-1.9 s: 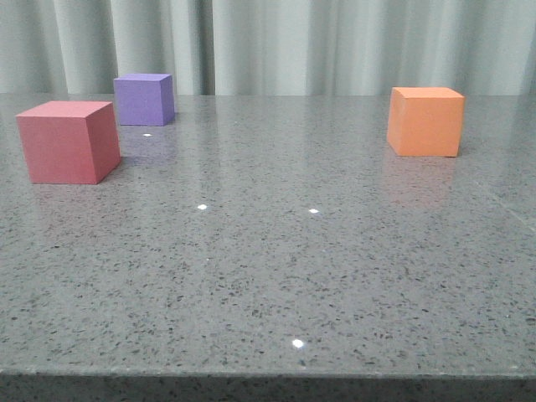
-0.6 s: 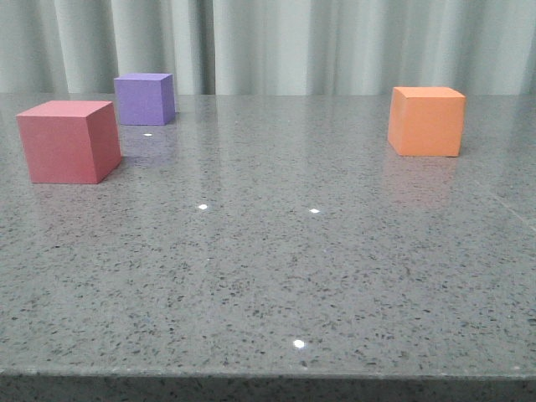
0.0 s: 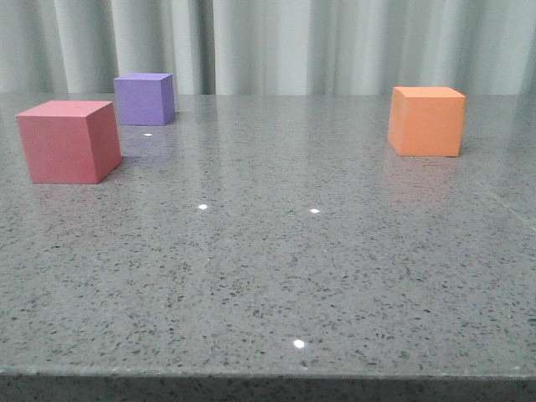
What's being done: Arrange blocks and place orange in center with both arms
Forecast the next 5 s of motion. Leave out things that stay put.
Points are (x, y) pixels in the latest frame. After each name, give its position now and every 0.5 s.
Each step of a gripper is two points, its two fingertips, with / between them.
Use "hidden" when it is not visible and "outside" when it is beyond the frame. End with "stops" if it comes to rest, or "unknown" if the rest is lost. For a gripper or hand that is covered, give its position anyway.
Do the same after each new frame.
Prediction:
orange block: (426, 121) (426, 121) (427, 121) (430, 121) (411, 106) (306, 88) (258, 96) (261, 111) (261, 116) stops
right gripper: outside outside (433, 60)/(520, 68) (406, 99)/(485, 97) (377, 99)/(449, 90) (274, 81)/(339, 78) (224, 86)/(288, 85) (237, 77)/(304, 76) (268, 27)/(343, 28) outside outside

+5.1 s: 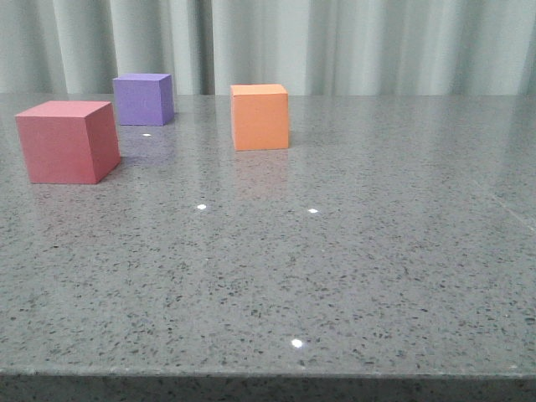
left gripper: outside outside outside outside outside outside outside outside (177, 29)/(268, 20) (213, 71)/(297, 68) (225, 106)/(296, 107)

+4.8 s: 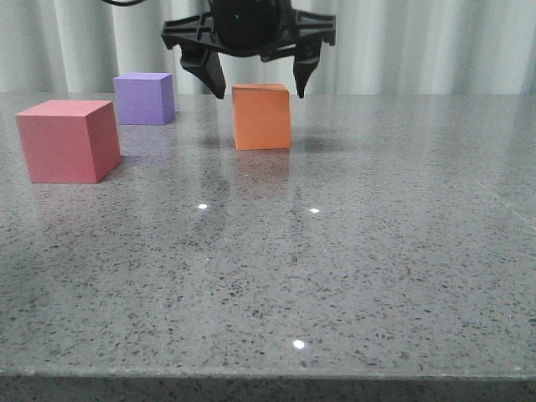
orange block: (261, 116) (260, 116) (195, 89) (130, 62) (97, 51) (110, 106) (112, 114) stops
left gripper: (221, 98)/(301, 98) (230, 117)/(289, 120) (161, 85)/(226, 92) (92, 53)/(162, 65) (57, 40)/(128, 54) (73, 95)/(138, 109) (75, 102)/(141, 118) (70, 80)/(145, 88) (68, 67)/(148, 70) outside outside

